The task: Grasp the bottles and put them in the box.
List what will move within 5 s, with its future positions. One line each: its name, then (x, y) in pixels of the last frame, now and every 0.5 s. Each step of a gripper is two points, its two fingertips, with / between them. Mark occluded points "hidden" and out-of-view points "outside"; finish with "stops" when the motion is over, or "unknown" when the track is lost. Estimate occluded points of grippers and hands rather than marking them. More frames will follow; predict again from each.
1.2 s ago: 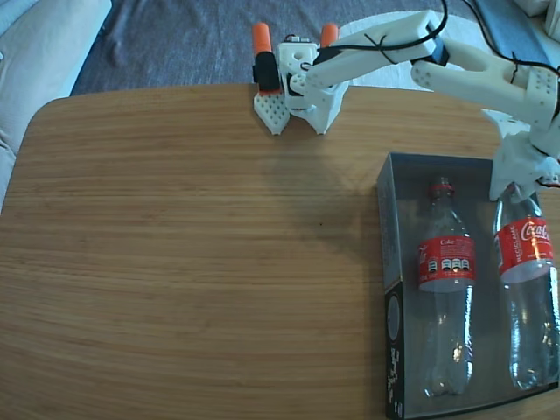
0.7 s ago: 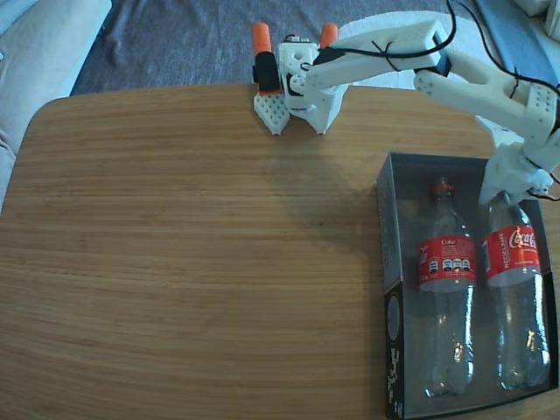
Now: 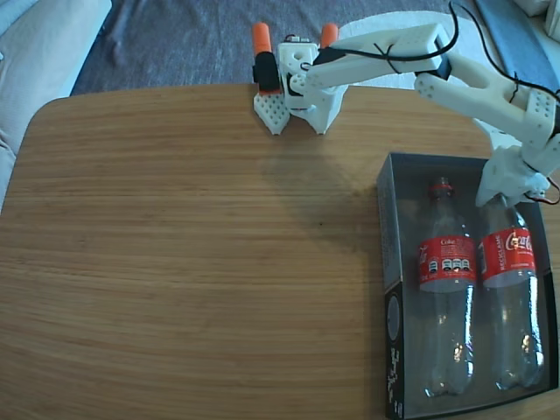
clear plastic Coca-Cola bottle: (511, 291) (505, 294) (499, 301) (499, 302) (499, 302) (500, 302) (505, 299) stops
gripper: (480, 205)/(494, 206) (480, 206)/(501, 208) (485, 220)/(508, 224) (478, 214)/(503, 222) (436, 232)/(461, 253) (372, 247)/(375, 252) (321, 205)/(321, 206) (302, 184)/(302, 184) (312, 181)/(312, 181) (304, 193)/(304, 193) (285, 196)/(285, 197)

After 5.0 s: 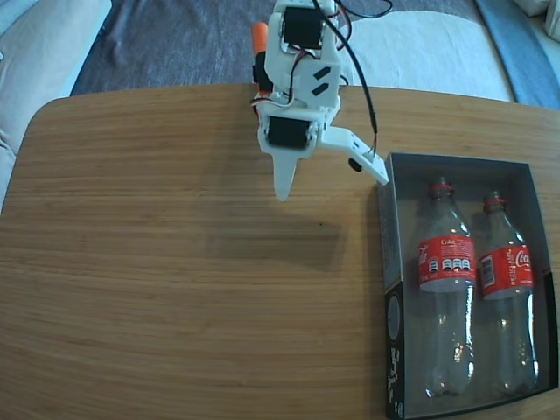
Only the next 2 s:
gripper: (285, 196)/(285, 197) (287, 191)/(287, 191) (296, 191)/(296, 191) stops

